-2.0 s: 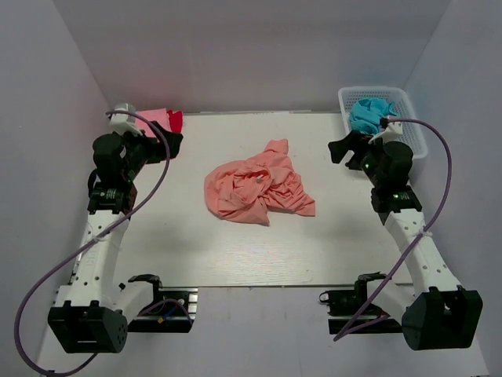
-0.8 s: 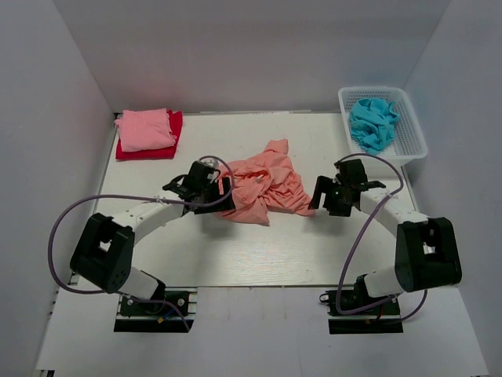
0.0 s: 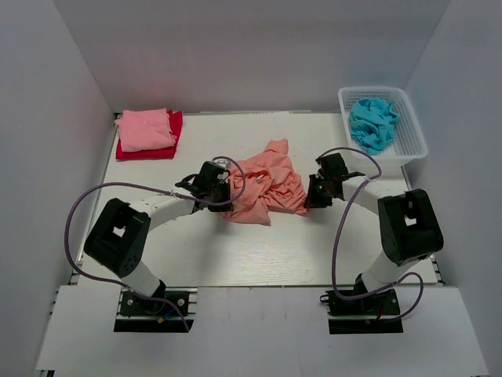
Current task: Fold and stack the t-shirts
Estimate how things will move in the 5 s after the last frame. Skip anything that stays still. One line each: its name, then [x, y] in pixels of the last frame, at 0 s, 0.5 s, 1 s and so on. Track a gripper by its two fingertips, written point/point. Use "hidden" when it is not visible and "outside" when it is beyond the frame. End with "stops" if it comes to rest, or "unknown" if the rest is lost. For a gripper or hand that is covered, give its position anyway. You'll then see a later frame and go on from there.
salmon t-shirt: [259, 187] [261, 177] [263, 166] [271, 168] [269, 205] [262, 204] [256, 203] stops
robot's left gripper: [233, 208]/[233, 208] [226, 159]/[226, 159] [153, 121]/[153, 121] [92, 157]/[92, 157] [164, 172]/[164, 172] [173, 176]/[173, 176] [169, 166]/[188, 151] [162, 228]/[180, 209] [170, 220]/[179, 210] [176, 219]/[176, 219] [174, 216]/[174, 216]
robot's right gripper: [304, 206]/[307, 206] [316, 175]/[316, 175] [389, 116]/[389, 116] [443, 119]/[443, 119] [366, 137]/[366, 137] [338, 151]/[338, 151] [323, 139]/[343, 141] [323, 168]/[347, 173] [322, 194]/[343, 201] [317, 215]/[334, 221] [318, 211]/[320, 212]

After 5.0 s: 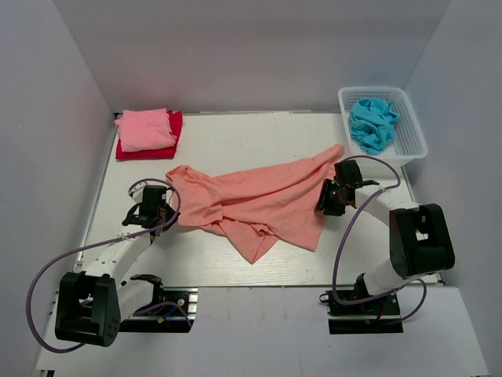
salmon t-shirt: [256, 203] [247, 185] [238, 167] [226, 159] [214, 195] [223, 208] [243, 216] [242, 192] stops
robot's left gripper: [174, 217]/[174, 217] [170, 193]/[170, 193] [130, 131]/[130, 131] [47, 99]/[47, 99] outside [144, 107]/[144, 107] [186, 133]/[186, 133] [183, 121]/[201, 110] [184, 144]/[205, 134] [202, 240]/[224, 229] [206, 261]/[228, 251]
robot's right gripper: [315, 210]/[323, 212] [324, 195]/[324, 195] [361, 132]/[361, 132] [418, 109]/[418, 109] [454, 133]/[454, 133] [361, 159]/[361, 159] [330, 172]/[330, 172] [317, 138]/[335, 145] [332, 166]/[354, 173] [325, 182]/[342, 184] [322, 180]/[338, 181]

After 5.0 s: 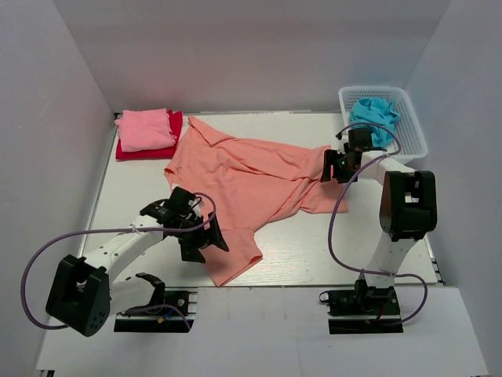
robot's left gripper: [206, 261]/[228, 250] [207, 266]/[231, 258] [209, 265]/[232, 257] [210, 264]/[234, 255] [211, 263]/[234, 255] [211, 264]/[234, 255] [211, 264]/[235, 255] [212, 264]/[235, 255] [218, 261]/[226, 258] [222, 259]/[222, 259] [221, 260]/[221, 260]
robot's right gripper: [322, 180]/[338, 181] [322, 179]/[338, 180] [325, 179]/[340, 180] [337, 183]/[351, 185] [329, 180]/[342, 181] [330, 181]/[343, 181] [329, 181]/[339, 180] [331, 180]/[331, 180] [333, 179]/[334, 179] [326, 183]/[333, 183] [320, 182]/[327, 183]

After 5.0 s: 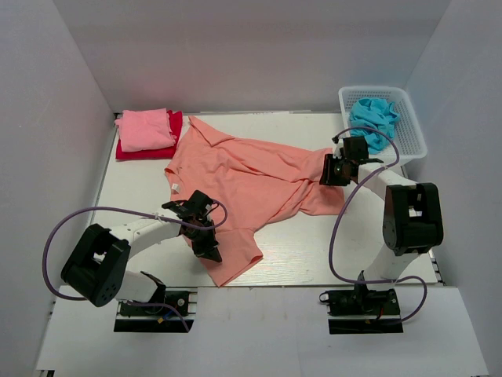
salmon t-shirt: [242, 189] [242, 189] [242, 189] [242, 189] [241, 190] [240, 192] [240, 192] [236, 207] [233, 212] stops
robot's left gripper: [221, 260]/[221, 260] [221, 260]/[221, 260] [221, 261]/[221, 261] [221, 261]/[221, 261] [220, 260]/[220, 260] [250, 179]/[272, 176] [283, 200]/[295, 202] [249, 232]/[249, 232] [240, 240]/[240, 240] stops
robot's right gripper: [320, 182]/[327, 183] [323, 181]/[329, 182] [330, 183]/[337, 184] [331, 186]/[331, 186] [328, 185]/[328, 185] [320, 195]/[320, 195] [324, 192]/[341, 199] [318, 192]/[337, 197] [298, 232]/[313, 237] [293, 246]/[306, 251] [292, 244]/[304, 248]

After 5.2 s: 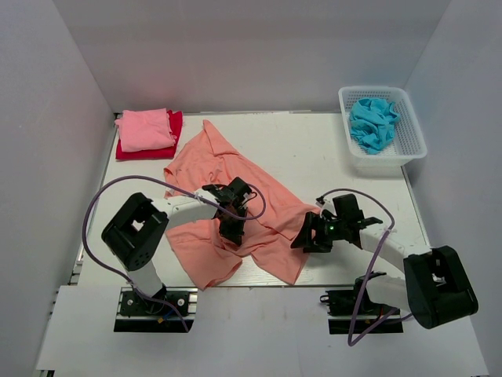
salmon t-shirt: [232, 214] [232, 214] [232, 214] [232, 214] [232, 214] [232, 213] [235, 210] [234, 207] [234, 207] [234, 206] [256, 189]
robot's left gripper: [240, 243]/[240, 243] [240, 244]/[240, 244] [240, 244]/[240, 244] [240, 244]/[240, 244] [240, 244]/[240, 244] [239, 244]/[239, 244] [237, 223]/[237, 223] [202, 232]/[223, 230] [196, 282]/[215, 277] [197, 289]/[208, 286] [208, 199]/[208, 199]
robot's right gripper: [291, 245]/[303, 250] [287, 242]/[298, 245] [286, 249]/[292, 253] [288, 263]/[296, 267] [288, 261]/[295, 263] [290, 257]/[290, 257] [297, 222]/[297, 222] [321, 224]/[321, 224] [322, 223]/[322, 223] [321, 219]/[321, 219] [322, 200]/[322, 200]

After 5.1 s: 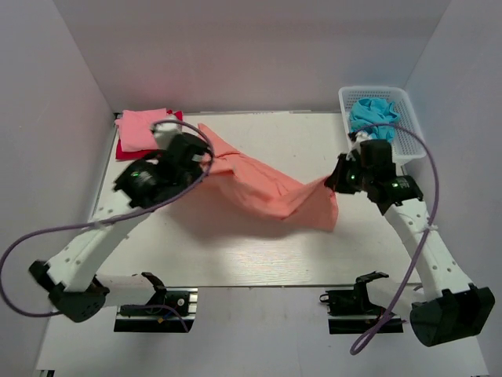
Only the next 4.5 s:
salmon t-shirt: [259, 187] [222, 155] [231, 167] [240, 185] [248, 197] [253, 204] [252, 195] [251, 186] stops
robot's left gripper: [196, 170]/[196, 170] [97, 110]/[97, 110] [58, 93]/[58, 93] [53, 122]/[53, 122] [130, 107]/[130, 107] [185, 113]/[185, 113] [187, 100]/[187, 100] [183, 98]/[204, 90] [188, 114]/[212, 108] [177, 183]/[199, 174]
robot's right gripper: [326, 183]/[326, 183] [370, 114]/[370, 114] [435, 101]/[435, 101] [468, 141]/[468, 141] [396, 150]/[396, 150] [355, 147]/[355, 147] [344, 126]/[344, 126] [325, 109]/[348, 112] [316, 130]/[340, 132] [306, 195]/[328, 197]

